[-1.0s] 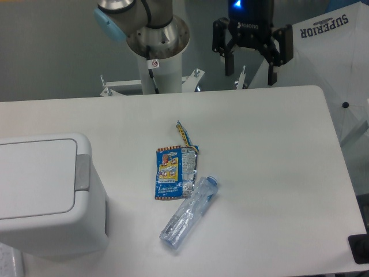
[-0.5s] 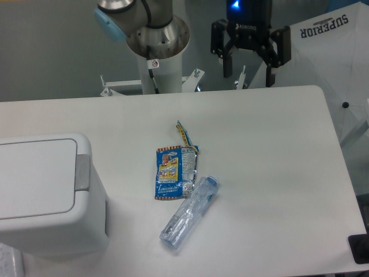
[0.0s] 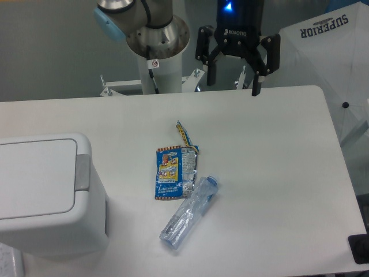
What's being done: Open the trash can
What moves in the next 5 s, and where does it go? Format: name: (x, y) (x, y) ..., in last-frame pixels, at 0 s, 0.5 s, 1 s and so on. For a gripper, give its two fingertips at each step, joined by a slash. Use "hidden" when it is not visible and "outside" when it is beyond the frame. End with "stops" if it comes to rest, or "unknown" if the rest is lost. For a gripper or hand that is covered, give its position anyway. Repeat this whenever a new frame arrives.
gripper: (256, 94)/(215, 85) (228, 110)/(180, 102) (181, 135)/(135, 124) (153, 156)/(104, 147) (146, 167)/(99, 157) (139, 170)/(93, 160) (132, 176)/(87, 166) (129, 178)/(85, 168) stops

